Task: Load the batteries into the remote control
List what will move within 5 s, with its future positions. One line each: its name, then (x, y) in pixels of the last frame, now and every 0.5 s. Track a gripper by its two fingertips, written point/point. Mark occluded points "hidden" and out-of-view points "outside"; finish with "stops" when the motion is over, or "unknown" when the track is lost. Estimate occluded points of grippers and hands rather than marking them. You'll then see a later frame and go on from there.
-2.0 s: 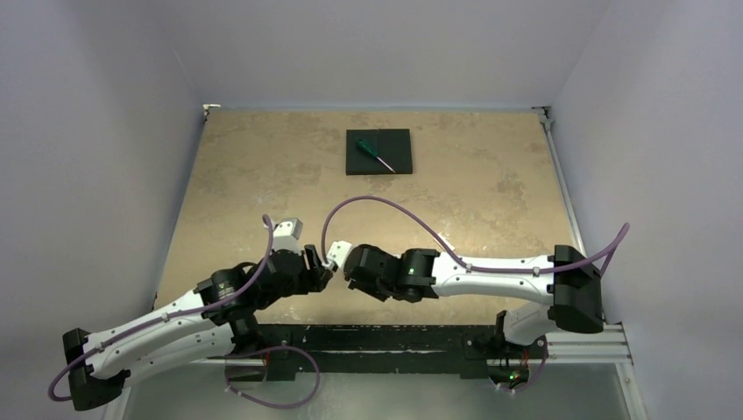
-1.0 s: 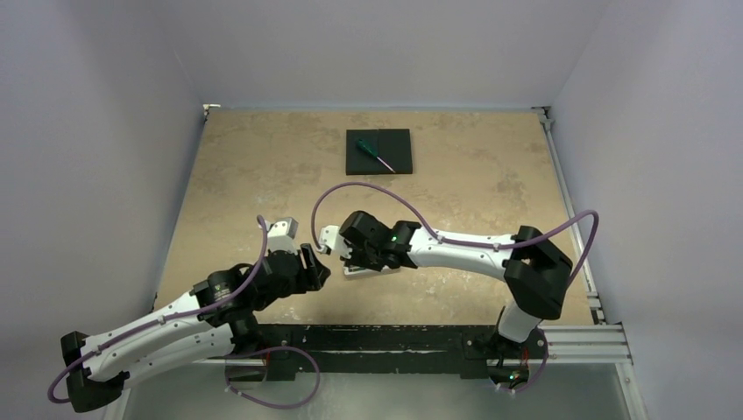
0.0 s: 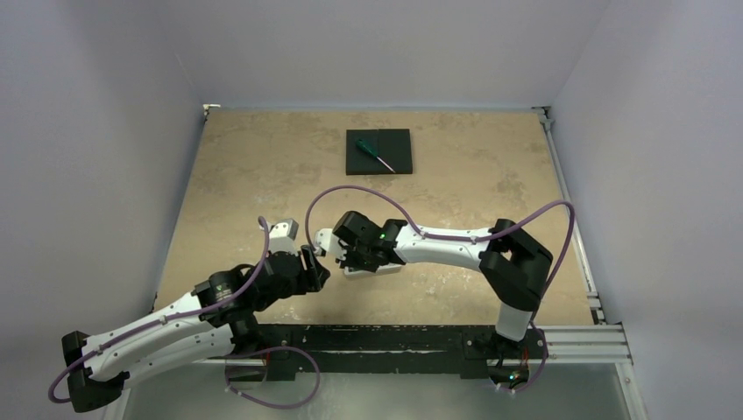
robot's left gripper: (313, 274)/(328, 273) (313, 274)/(328, 273) (313, 274)/(328, 273) (313, 274)/(329, 273) (317, 278)/(334, 277) (328, 277)/(344, 274) (337, 276)/(350, 273) (338, 273)/(348, 270) (343, 274)/(350, 271) stops
robot's right gripper: (362, 263)/(363, 260) (361, 265)/(362, 261) (361, 266)/(362, 259) (362, 253)/(365, 245) (373, 243)/(378, 237) (374, 250)/(380, 246) (366, 256)/(374, 253) (364, 256)/(371, 254) (364, 259)/(371, 258) stops

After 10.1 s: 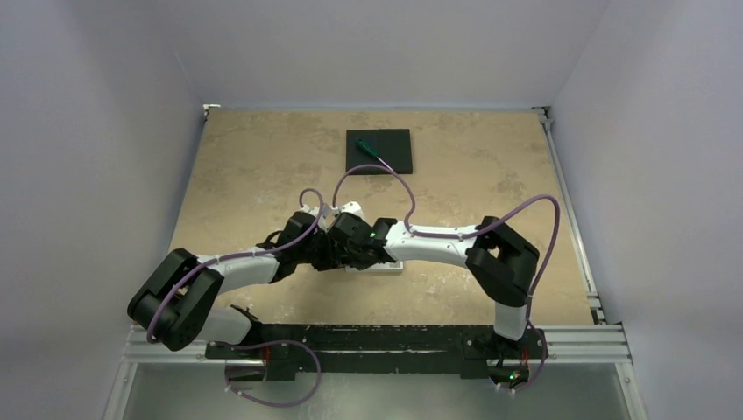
robot's left gripper: (349, 264)/(354, 262) (349, 264)/(354, 262) (348, 265)/(353, 263) (344, 267)/(351, 265) (344, 250)/(352, 249) (349, 244)/(349, 244) (352, 249)/(352, 249) (357, 249)/(357, 249) (362, 259)/(362, 259) (357, 274)/(357, 274) (350, 284)/(350, 284)
robot's right gripper: (362, 262)/(364, 260) (363, 260)/(365, 259) (362, 259)/(367, 256) (369, 252)/(375, 249) (384, 269)/(384, 269) (390, 280)/(390, 280) (391, 279)/(391, 279) (393, 266)/(393, 266) (386, 257)/(386, 257) (381, 251)/(381, 251) (375, 244)/(375, 244)

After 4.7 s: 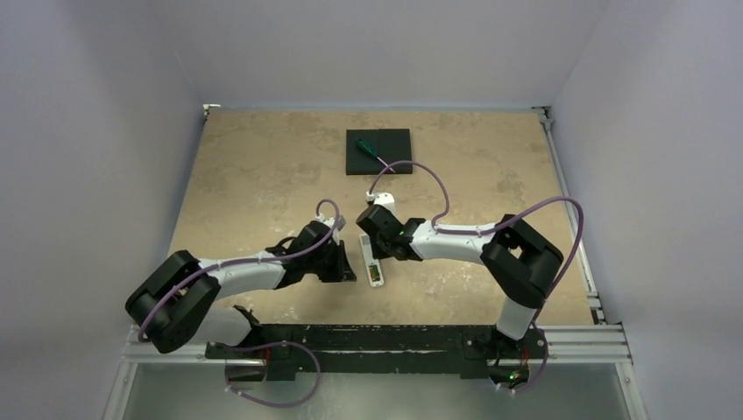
robot's left gripper: (356, 278)/(356, 278) (348, 284)/(348, 284) (346, 277)/(346, 277) (341, 258)/(350, 260) (342, 257)/(357, 264) (344, 260)/(358, 267) stops
robot's right gripper: (379, 248)/(379, 248) (372, 241)/(372, 241) (385, 232)/(387, 232) (403, 228)/(415, 224) (420, 232)/(445, 224) (428, 246)/(453, 238) (435, 248)/(454, 242) (434, 249)/(452, 244) (434, 244)/(451, 239) (431, 245)/(448, 240) (430, 246)/(445, 242)

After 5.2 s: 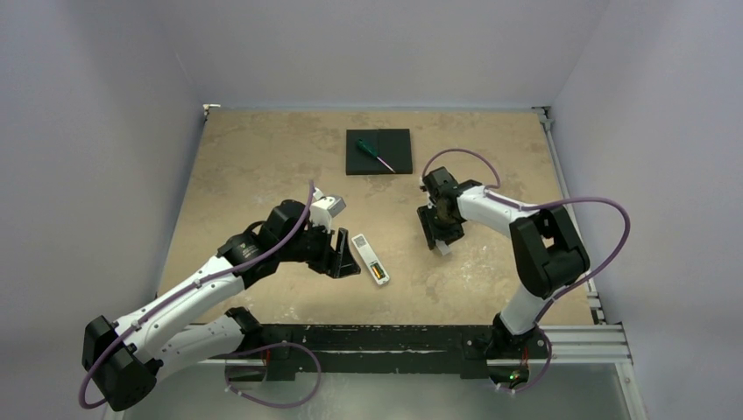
small white battery cover: (441, 245) (435, 246) (430, 248) (425, 249) (424, 249) (424, 248) (425, 246) hidden hidden hidden hidden
robot's right gripper: (430, 247)/(445, 243) (423, 256)/(437, 253) (418, 258)/(432, 256) (416, 255)/(430, 255) (418, 254)/(429, 254) (419, 253)/(427, 253) (417, 252)/(425, 251) (404, 264)/(411, 262) (390, 280)/(397, 278) (380, 280)/(387, 276) (377, 279)/(384, 276)

